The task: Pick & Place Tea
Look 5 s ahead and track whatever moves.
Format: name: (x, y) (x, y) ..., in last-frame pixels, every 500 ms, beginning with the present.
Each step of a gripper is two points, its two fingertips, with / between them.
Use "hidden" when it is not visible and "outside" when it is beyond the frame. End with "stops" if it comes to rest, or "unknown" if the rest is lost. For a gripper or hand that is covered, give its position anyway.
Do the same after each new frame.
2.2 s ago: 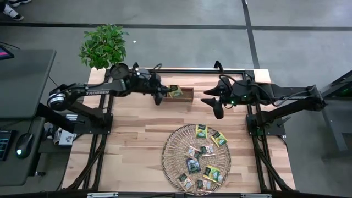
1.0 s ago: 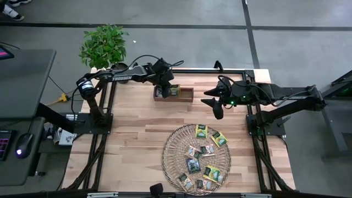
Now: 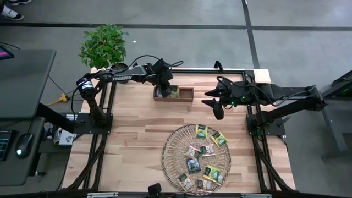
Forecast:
robot's left gripper: (170, 84)/(171, 87) (177, 95)/(178, 99) (187, 111)/(187, 115) (190, 119)/(191, 123) (191, 120)/(192, 123) (191, 120)/(192, 123) (191, 119)/(192, 123) (191, 119)/(192, 122) (193, 123)/(194, 125) stops
robot's right gripper: (202, 101)/(204, 94) (208, 109)/(211, 103) (207, 125)/(207, 125) (207, 133)/(207, 133) (205, 138)/(205, 138) stops

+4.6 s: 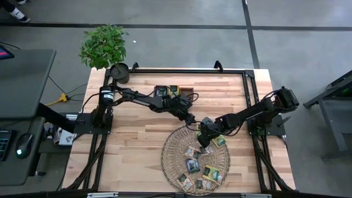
yellow-green tea packet: (201, 131) (200, 131) (198, 132) (196, 132) stops
robot's left gripper: (194, 120)/(196, 122) (194, 121)/(197, 123) (194, 121)/(197, 125) (191, 122)/(195, 125) (189, 124)/(194, 127) (189, 124)/(193, 128) (189, 126)/(192, 129) (188, 129)/(191, 132) (189, 127)/(193, 130) stops

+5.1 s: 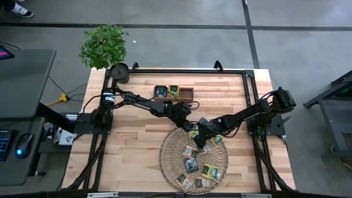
yellow-green tea packet: (194, 133) (193, 133) (192, 122) (182, 99) (175, 90) (174, 91) hidden hidden hidden (174, 91) (174, 91)
robot's left gripper: (191, 129)/(191, 129) (190, 129)/(190, 129) (191, 118)/(191, 118) (180, 92)/(180, 92) (173, 84)/(173, 84) (173, 88)/(173, 88) (173, 87)/(174, 89) (174, 88)/(177, 92) (190, 108)/(192, 113) (201, 123)/(203, 128) (206, 127)/(208, 131)
robot's right gripper: (199, 137)/(199, 137) (199, 133)/(199, 133) (208, 123)/(208, 123) (208, 121)/(208, 121) (208, 120)/(208, 120) (208, 117)/(208, 117) (208, 117)/(208, 117) (213, 121)/(213, 121) (220, 133)/(220, 133) (219, 137)/(219, 137) (218, 141)/(218, 141)

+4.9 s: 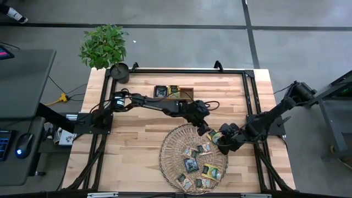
yellow-green tea packet: (215, 137) (216, 138) (216, 138) (214, 137) (213, 137) (213, 137) (212, 136) (211, 137) (208, 132) (202, 120) (197, 106)
robot's left gripper: (208, 126)/(210, 130) (204, 130)/(207, 134) (206, 132)/(209, 134) (207, 132)/(210, 135) (206, 131)/(210, 134) (205, 132)/(208, 135) (206, 134)/(207, 134) (206, 134)/(206, 134) (208, 129)/(208, 129) (203, 120)/(203, 120) (197, 104)/(197, 104)
robot's right gripper: (218, 140)/(218, 140) (217, 142)/(217, 142) (217, 143)/(217, 143) (216, 142)/(216, 142) (213, 140)/(213, 140) (213, 140)/(213, 140) (213, 140)/(213, 140) (212, 141)/(212, 141) (214, 131)/(214, 131) (217, 123)/(217, 123) (222, 118)/(222, 118)

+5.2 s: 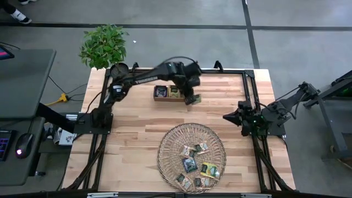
yellow-green tea packet: (195, 99) (196, 102) (197, 106) (194, 106) (178, 91) (173, 90) stops
robot's left gripper: (193, 97)/(193, 97) (193, 88)/(193, 88) (203, 108)/(203, 108) (189, 105)/(189, 105) (173, 90)/(173, 90) (168, 87)/(168, 87) (169, 87)/(169, 87) (169, 89)/(169, 89) (168, 86)/(168, 89) (167, 81)/(168, 86) (174, 87)/(176, 92)
robot's right gripper: (223, 117)/(223, 117) (225, 118)/(225, 118) (226, 117)/(226, 117) (226, 116)/(226, 116) (226, 112)/(226, 112) (224, 109)/(224, 109) (223, 110)/(223, 110) (222, 107)/(222, 107) (221, 106)/(221, 106) (218, 109)/(218, 109) (215, 116)/(215, 116)

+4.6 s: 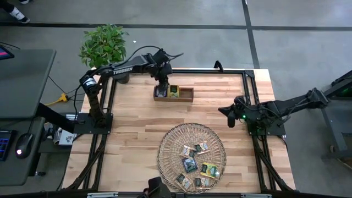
robot's left gripper: (168, 79)/(169, 84) (176, 92)/(177, 97) (182, 118)/(184, 124) (177, 131)/(180, 137) (180, 142)/(180, 144) (179, 149)/(179, 149) (179, 151)/(179, 151) (181, 154)/(181, 154) stops
robot's right gripper: (218, 109)/(218, 109) (213, 117)/(213, 117) (212, 124)/(212, 124) (211, 133)/(211, 133) (208, 137)/(208, 137) (207, 137)/(207, 137) (198, 151)/(198, 151) (198, 155)/(198, 155) stops

